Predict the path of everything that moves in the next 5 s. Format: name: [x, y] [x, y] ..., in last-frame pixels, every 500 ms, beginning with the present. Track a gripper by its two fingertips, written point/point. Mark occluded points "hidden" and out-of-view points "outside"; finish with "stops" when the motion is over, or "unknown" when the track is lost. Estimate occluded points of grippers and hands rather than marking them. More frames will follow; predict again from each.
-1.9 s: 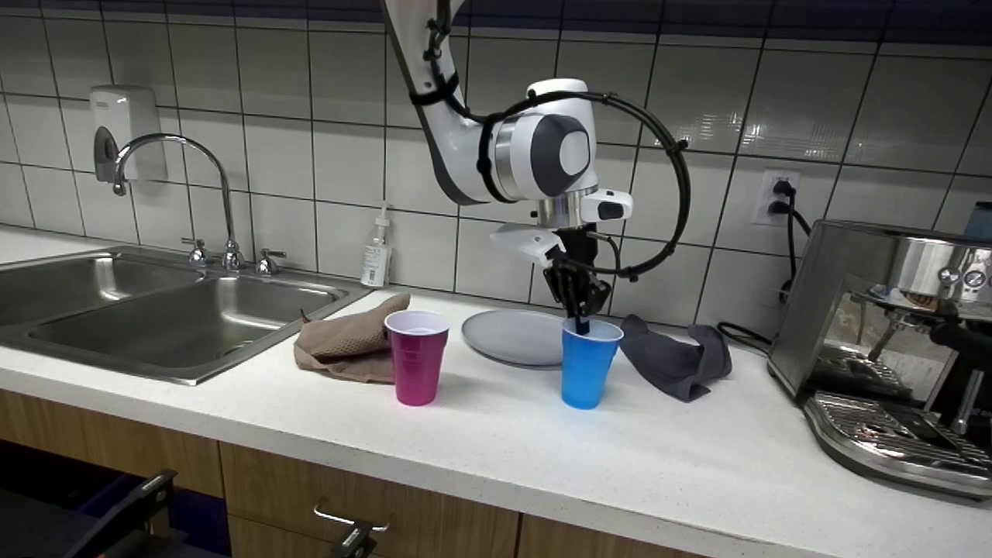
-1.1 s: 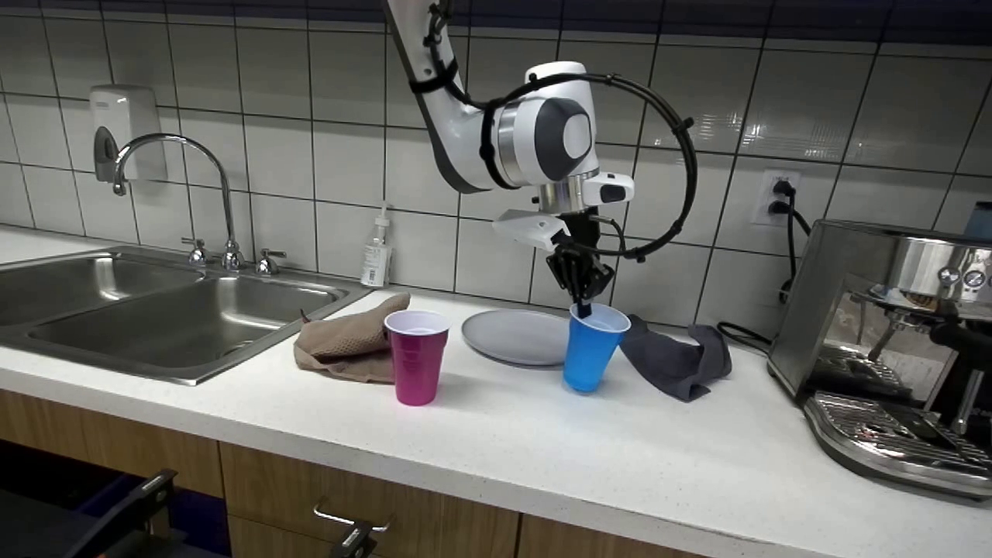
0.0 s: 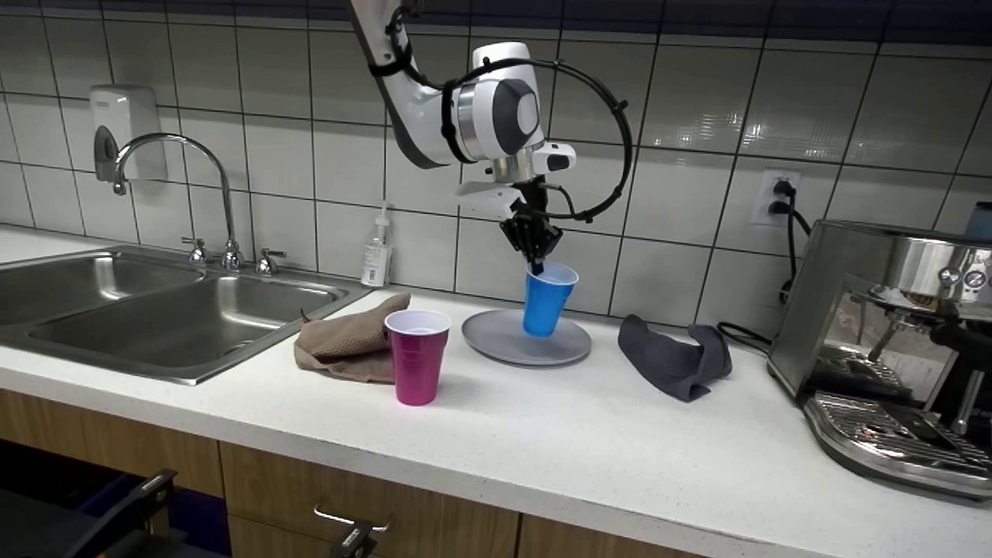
blue plastic cup: [546, 299] [523, 295] [508, 301] stops
gripper: [538, 274]/[536, 273] [514, 273]/[512, 272] [499, 277]/[497, 277] [501, 281]/[490, 279] [513, 273]/[482, 268] [514, 264]/[478, 258] [514, 258]/[477, 251] [512, 256]/[473, 249] [510, 260]/[468, 252] [509, 271]/[463, 262] [505, 286]/[456, 278]

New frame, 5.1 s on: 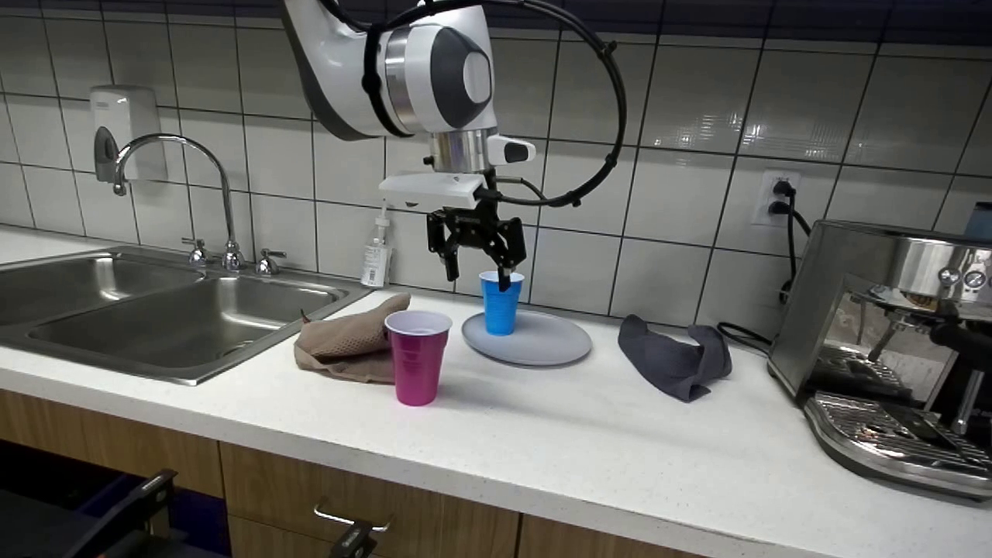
gripper: [504, 288]/[454, 280] [500, 297]/[448, 290] [498, 304]/[443, 296] [484, 310]/[427, 301] [477, 312]/[419, 304] [474, 323]/[417, 315] [478, 328]/[422, 321] [481, 338]/[426, 330] [473, 350]/[434, 344] [457, 353]/[450, 352] [457, 348]/[453, 348]

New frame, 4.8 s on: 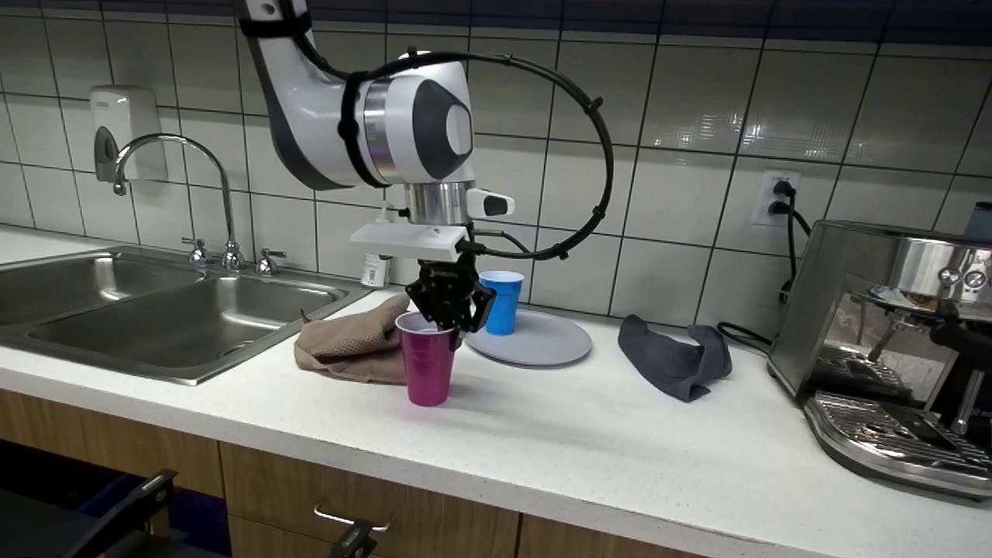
magenta plastic cup: [428, 357] [434, 345] [448, 316] [462, 294] [476, 286] [492, 289] [507, 297] [521, 302] [530, 310] [540, 316] [543, 318]
gripper: [456, 351]/[452, 350] [459, 335]/[455, 334] [472, 306]/[468, 305] [488, 287]/[484, 286] [500, 277]/[496, 276] [515, 282]/[512, 281] [529, 292]/[525, 291] [541, 297]/[538, 296] [549, 304]/[546, 303] [553, 309]/[547, 306] [564, 312]/[538, 300]

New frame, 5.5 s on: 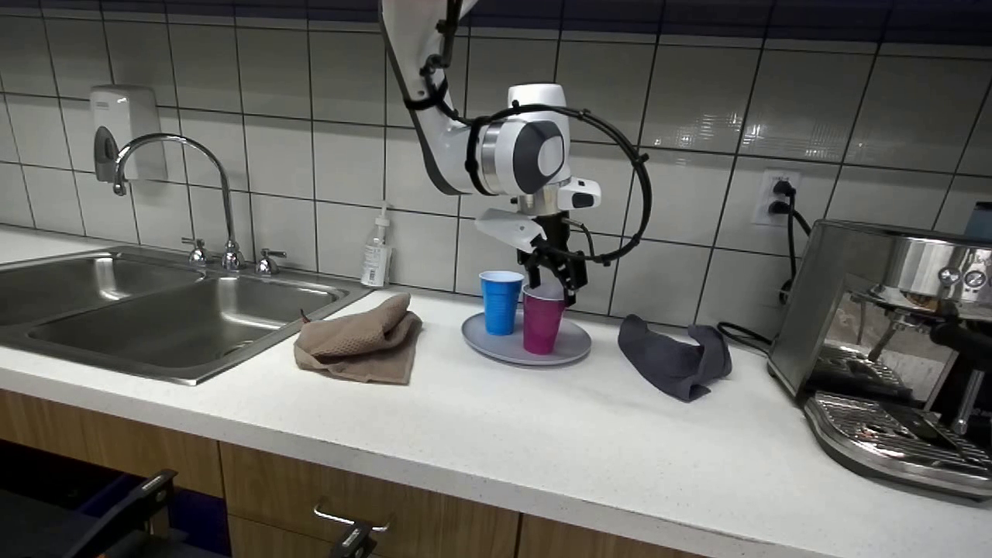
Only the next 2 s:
gripper: [570, 304]/[536, 289] [572, 286]/[538, 271] [568, 271]/[531, 255] [557, 259]/[515, 241] [543, 245]/[494, 227]

